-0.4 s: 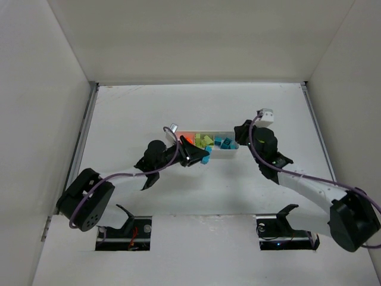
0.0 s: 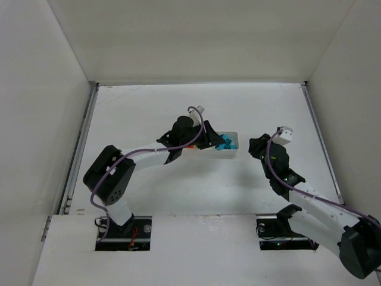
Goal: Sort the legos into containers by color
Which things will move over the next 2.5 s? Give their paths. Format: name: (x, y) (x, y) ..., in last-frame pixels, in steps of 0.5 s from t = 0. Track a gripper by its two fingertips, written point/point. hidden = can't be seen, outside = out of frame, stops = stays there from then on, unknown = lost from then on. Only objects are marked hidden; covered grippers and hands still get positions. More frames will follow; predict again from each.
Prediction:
robot's left gripper: (220, 143)/(225, 141) (225, 141)/(230, 143) (225, 141)/(230, 143) (217, 132)/(235, 141) (181, 134)/(204, 137) (134, 172)/(155, 162)
robot's right gripper: (251, 139)/(255, 140) (254, 141)/(258, 143) (255, 141)/(259, 143) (255, 141)/(260, 143) (255, 140)/(261, 143) (258, 138)/(269, 145)

